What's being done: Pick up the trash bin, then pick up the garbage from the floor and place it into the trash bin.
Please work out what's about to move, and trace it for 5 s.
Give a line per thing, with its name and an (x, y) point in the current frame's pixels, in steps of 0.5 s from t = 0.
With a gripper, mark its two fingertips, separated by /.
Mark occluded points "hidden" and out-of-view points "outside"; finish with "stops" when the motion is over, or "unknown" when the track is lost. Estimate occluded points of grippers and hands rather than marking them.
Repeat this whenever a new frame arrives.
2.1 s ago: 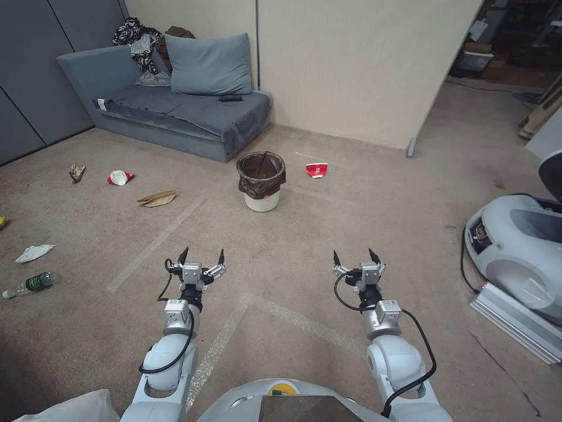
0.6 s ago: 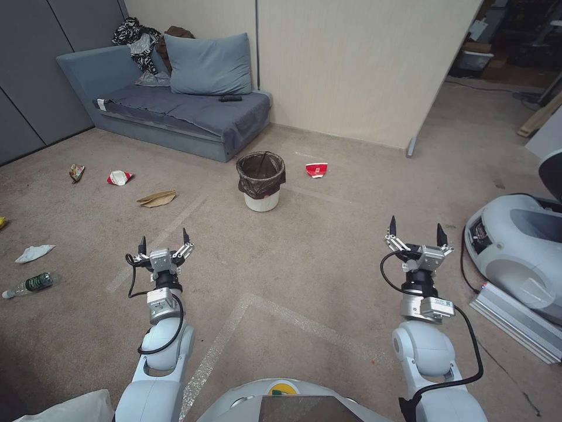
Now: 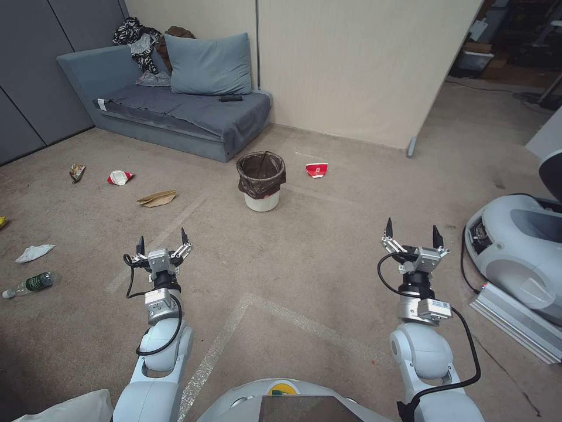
white trash bin with dark liner: (262, 181) (262, 181) (261, 189) (260, 205) (258, 229) (255, 258) (255, 276) stops
flattened red and white paper cup: (317, 170) (317, 170) (319, 176) (322, 188) (327, 206) (332, 227) (335, 238) stops
robot's left gripper: (142, 236)/(182, 227) (142, 237)/(182, 228) (142, 238)/(182, 229) (141, 238)/(182, 229) (141, 237)/(181, 228) (140, 237)/(180, 228) (139, 237)/(179, 228) (132, 224)/(175, 216) (145, 204)/(187, 203) (175, 200)/(212, 204) (187, 202)/(221, 206)

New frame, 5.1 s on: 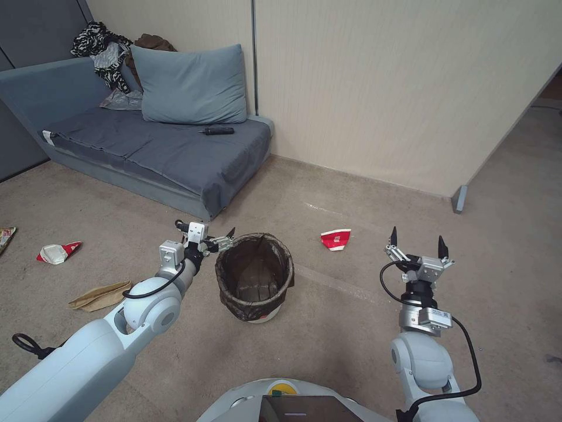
white trash bin with dark liner: (255, 277) (255, 277) (255, 277) (255, 277) (255, 277) (255, 277) (255, 276) (256, 270) (257, 262) (257, 269) (257, 275)
robot's left gripper: (187, 202)/(221, 206) (205, 220)/(236, 226) (216, 249)/(245, 254) (216, 255)/(244, 256) (218, 256)/(244, 255) (223, 259)/(236, 258) (227, 262)/(228, 262) (228, 262)/(229, 262) (229, 246)/(230, 245) (221, 238)/(222, 238) (223, 256)/(224, 256)
robot's right gripper: (440, 236)/(396, 227) (441, 237)/(397, 227) (438, 237)/(395, 227) (434, 237)/(392, 228) (434, 238)/(392, 229) (434, 238)/(392, 228) (437, 238)/(394, 228) (439, 238)/(397, 227) (445, 235)/(402, 224) (453, 232)/(408, 222) (450, 236)/(405, 226)

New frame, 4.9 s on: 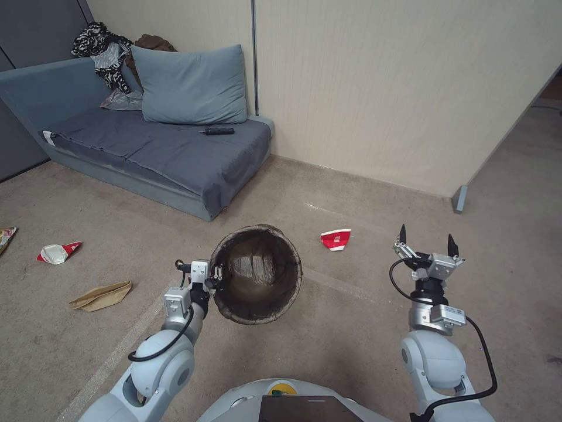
flattened red and white paper cup: (335, 239) (336, 240) (336, 242) (342, 263) (346, 278) stops
robot's left gripper: (223, 253)/(224, 253) (225, 262)/(226, 262) (226, 262)/(226, 262) (227, 263)/(228, 263) (227, 263)/(228, 263) (226, 263)/(227, 263) (227, 263)/(227, 263) (229, 260)/(230, 260) stops
robot's right gripper: (451, 235)/(406, 225) (449, 238)/(404, 229) (449, 237)/(403, 228) (447, 236)/(402, 227) (447, 236)/(402, 227) (441, 240)/(400, 230) (420, 231)/(385, 236) (401, 236)/(375, 253) (380, 256)/(363, 278) (369, 262)/(354, 284) (370, 264)/(355, 285)

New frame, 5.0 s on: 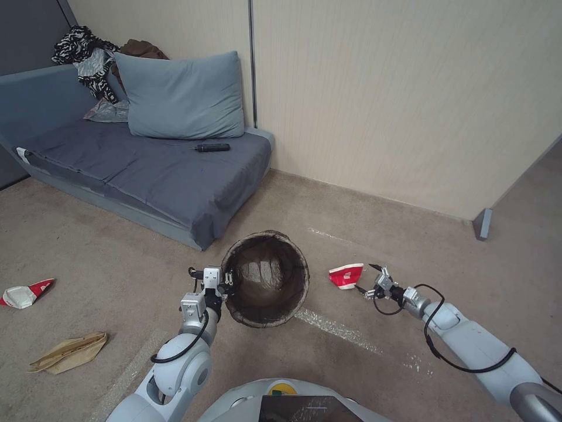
white trash bin with dark liner: (265, 279) (266, 280) (266, 279) (266, 278) (266, 277) (266, 276) (268, 276) (273, 281) (278, 285) stops
flattened red and white paper cup: (346, 276) (346, 276) (346, 276) (345, 276) (343, 277) (340, 276) (342, 269) (358, 241) (371, 190) (346, 174) (295, 228)
robot's left gripper: (232, 261)/(233, 261) (233, 262)/(234, 262) (233, 260)/(234, 260) (233, 259)/(233, 259) (233, 258)/(234, 258) (233, 256)/(234, 256) (234, 256)/(235, 256) (238, 260)/(239, 260) (246, 264)/(247, 264) (250, 264)/(251, 264) (251, 264)/(252, 264)
robot's right gripper: (370, 264)/(355, 285) (373, 254)/(358, 272) (365, 250)/(350, 268) (355, 255)/(340, 273) (352, 257)/(337, 274) (342, 263)/(334, 272) (342, 267)/(342, 267) (354, 249)/(353, 249) (387, 178)/(386, 179) (360, 167)/(359, 167) (303, 229)/(302, 230)

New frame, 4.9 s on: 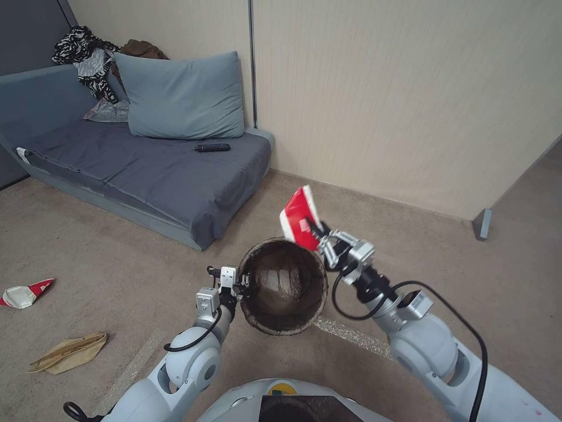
white trash bin with dark liner: (283, 286) (283, 284) (282, 281) (281, 281) (270, 278) (264, 275) stops
flattened red and white paper cup: (301, 220) (277, 255) (272, 267) (278, 282) (264, 277) (258, 274) stops
robot's left gripper: (251, 264)/(252, 264) (250, 263)/(251, 263) (249, 262)/(250, 262) (249, 262)/(250, 262) (239, 259)/(239, 259) (231, 256)/(232, 256) stops
robot's right gripper: (310, 219)/(309, 219) (282, 258)/(281, 259) (279, 265)/(276, 269) (290, 254)/(273, 273) (370, 190)/(331, 203) (406, 214)/(364, 217) (404, 242)/(363, 241) (401, 238)/(361, 238) (400, 236)/(359, 237) stops

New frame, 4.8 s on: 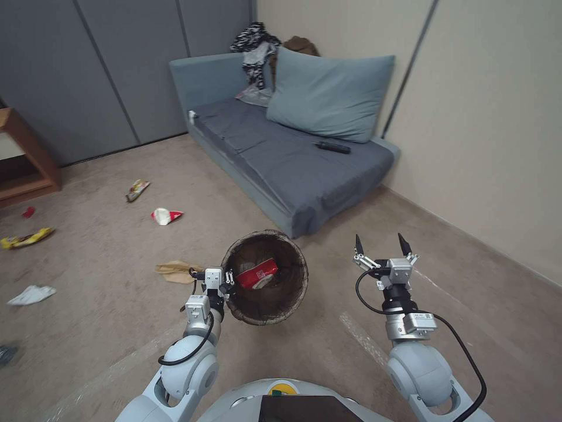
robot's right gripper: (398, 235)/(358, 236) (398, 234)/(358, 235) (397, 233)/(357, 234) (397, 234)/(357, 235) (398, 235)/(358, 234) (399, 233)/(359, 232) (399, 233)/(359, 231) (398, 233)/(359, 231) (399, 234)/(359, 232) (395, 229)/(356, 231) (389, 225)/(352, 228)

